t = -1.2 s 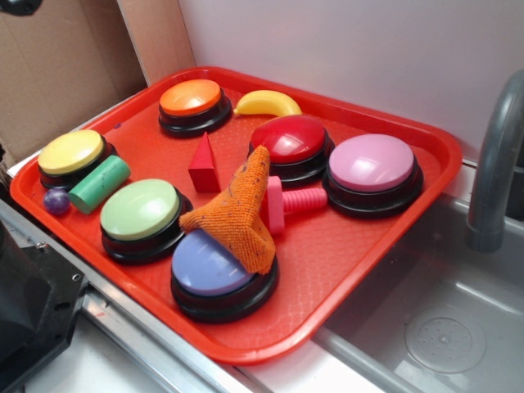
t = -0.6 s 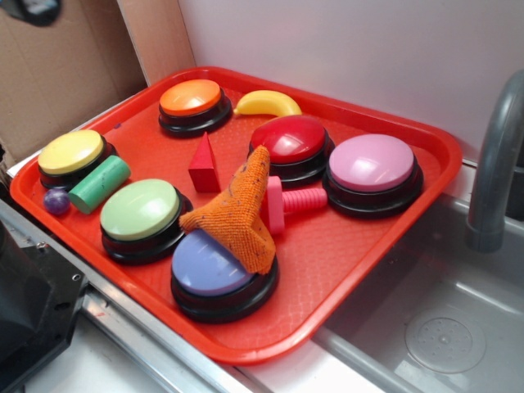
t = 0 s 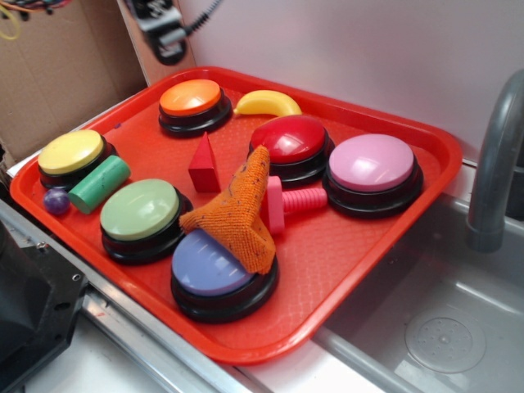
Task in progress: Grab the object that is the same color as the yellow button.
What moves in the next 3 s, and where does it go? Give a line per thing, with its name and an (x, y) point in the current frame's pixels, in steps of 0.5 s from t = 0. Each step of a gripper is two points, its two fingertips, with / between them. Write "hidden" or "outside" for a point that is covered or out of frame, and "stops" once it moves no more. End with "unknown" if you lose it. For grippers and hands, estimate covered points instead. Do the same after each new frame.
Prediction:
yellow toy banana: (269, 104) (269, 104) (270, 104) (272, 105) (272, 100) (269, 87) (266, 74)
robot's right gripper: (155, 25)/(177, 57) (210, 47)/(223, 79) (235, 75)/(241, 106) (257, 95)/(259, 125) (261, 104)/(262, 124) (258, 109)/(262, 125) (223, 73)/(240, 87)

